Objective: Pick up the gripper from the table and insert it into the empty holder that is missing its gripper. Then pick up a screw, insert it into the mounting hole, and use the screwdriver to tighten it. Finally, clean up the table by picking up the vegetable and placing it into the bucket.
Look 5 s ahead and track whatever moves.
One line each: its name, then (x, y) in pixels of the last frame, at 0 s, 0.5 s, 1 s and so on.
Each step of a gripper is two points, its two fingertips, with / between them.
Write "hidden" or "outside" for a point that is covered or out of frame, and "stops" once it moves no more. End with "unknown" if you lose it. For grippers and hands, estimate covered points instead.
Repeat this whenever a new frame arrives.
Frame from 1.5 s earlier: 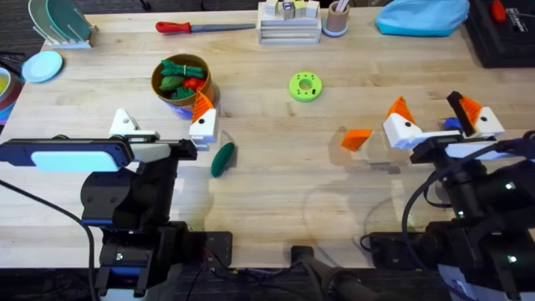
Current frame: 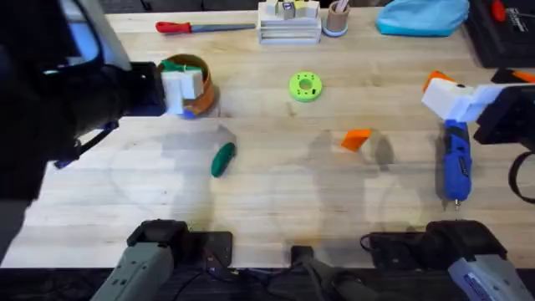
left gripper: (171, 75)/(201, 75) (183, 76)/(219, 76) (195, 76)/(237, 77) (207, 76)/(256, 78) (186, 72)/(260, 90) (185, 94)/(262, 118) (195, 104)/(265, 124) (199, 108)/(267, 127) stops
right gripper: (432, 73)/(495, 74) (426, 90)/(487, 89) (420, 107)/(480, 105) (414, 124)/(472, 121) (410, 142)/(466, 141) (407, 153)/(461, 153) (407, 153)/(461, 153) (407, 153)/(462, 153) (410, 134)/(465, 133) (401, 117)/(452, 112) (375, 132)/(413, 123)

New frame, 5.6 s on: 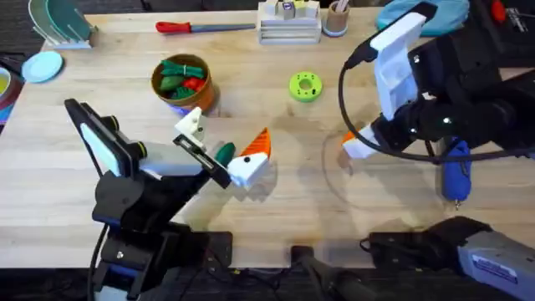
orange gripper finger: (355, 139) (355, 139) (355, 138) (356, 132) (341, 94) (302, 121) (277, 132) (258, 130) (240, 131) (225, 128) (216, 123)
left gripper: (199, 108)/(267, 127) (199, 108)/(267, 127) (199, 108)/(267, 127) (199, 108)/(267, 127) (199, 108)/(267, 127) (213, 113)/(276, 145) (233, 121)/(290, 171) (233, 121)/(290, 171) (228, 117)/(287, 165) (218, 114)/(281, 152) (208, 110)/(274, 140)
right gripper: (345, 143)/(367, 127) (347, 145)/(361, 133) (348, 141)/(355, 135) (348, 134)/(355, 130) (336, 90)/(339, 99) (297, 116)/(304, 124) (276, 124)/(286, 134) (261, 119)/(270, 131) (243, 120)/(252, 131) (225, 115)/(234, 127) (214, 107)/(223, 120)

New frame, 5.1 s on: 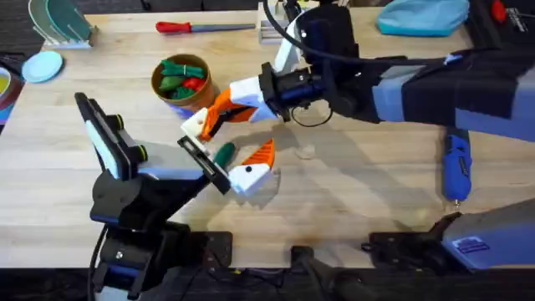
orange gripper finger: (214, 122) (210, 118) (210, 111) (207, 108) (201, 116) (203, 121) (209, 123) (216, 125) (221, 126) (233, 130) (238, 132)
left gripper: (206, 109)/(273, 138) (202, 106)/(270, 132) (198, 106)/(267, 127) (192, 107)/(262, 121) (190, 107)/(259, 120) (195, 109)/(263, 124) (202, 110)/(268, 131) (208, 110)/(274, 139) (213, 112)/(278, 145) (225, 117)/(285, 158) (230, 120)/(288, 163)
right gripper: (212, 105)/(221, 119) (208, 101)/(217, 115) (209, 95)/(217, 108) (208, 91)/(216, 104) (200, 98)/(208, 111) (200, 104)/(209, 118) (204, 106)/(215, 121) (208, 105)/(220, 123) (208, 105)/(224, 124) (207, 108)/(232, 124) (219, 108)/(244, 124)

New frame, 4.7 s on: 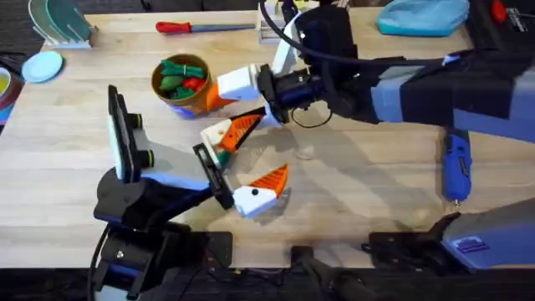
orange gripper finger: (238, 132) (238, 132) (237, 133) (235, 133) (230, 127) (225, 118) (212, 118) (200, 119) (200, 119) (201, 119) (207, 121)
left gripper: (230, 120)/(288, 163) (230, 120)/(288, 164) (230, 120)/(287, 163) (229, 118)/(287, 163) (224, 113)/(284, 156) (214, 108)/(279, 143) (202, 107)/(269, 130) (191, 105)/(261, 120) (191, 105)/(260, 120) (191, 105)/(261, 120) (201, 106)/(266, 126)
right gripper: (206, 109)/(235, 124) (228, 107)/(249, 124) (240, 114)/(252, 127) (241, 119)/(249, 129) (235, 112)/(243, 122) (229, 102)/(237, 112) (215, 101)/(222, 112) (201, 100)/(209, 112) (201, 100)/(209, 112) (201, 100)/(210, 115) (204, 101)/(218, 116)

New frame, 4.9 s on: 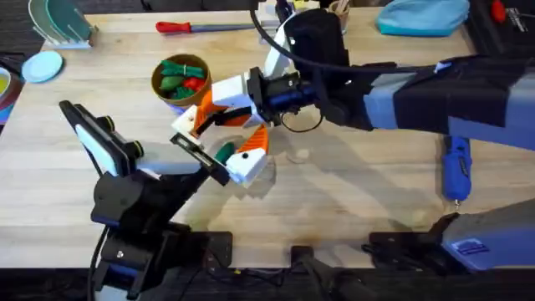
orange gripper finger: (204, 120) (218, 122) (231, 125) (240, 132) stops
left gripper: (195, 105)/(264, 123) (227, 110)/(276, 139) (256, 117)/(286, 156) (266, 128)/(291, 174) stops
right gripper: (200, 105)/(213, 120) (223, 82)/(240, 100) (251, 65)/(272, 84) (291, 75)/(320, 85) (298, 86)/(325, 82) (302, 96)/(321, 87) (307, 94)/(319, 88) (311, 93)/(315, 89) (313, 84)/(317, 81) (315, 76)/(319, 73) (311, 71)/(316, 68)

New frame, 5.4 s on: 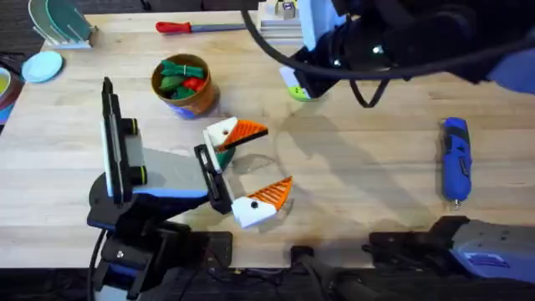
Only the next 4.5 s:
right gripper: (290, 79)/(295, 76) (259, 95)/(264, 92) (220, 120)/(225, 116) (221, 122)/(226, 119) (222, 125)/(227, 122) (222, 128)/(227, 125) (221, 133)/(227, 129) (208, 144)/(227, 128) (247, 133)/(281, 98) (321, 145)/(353, 97)

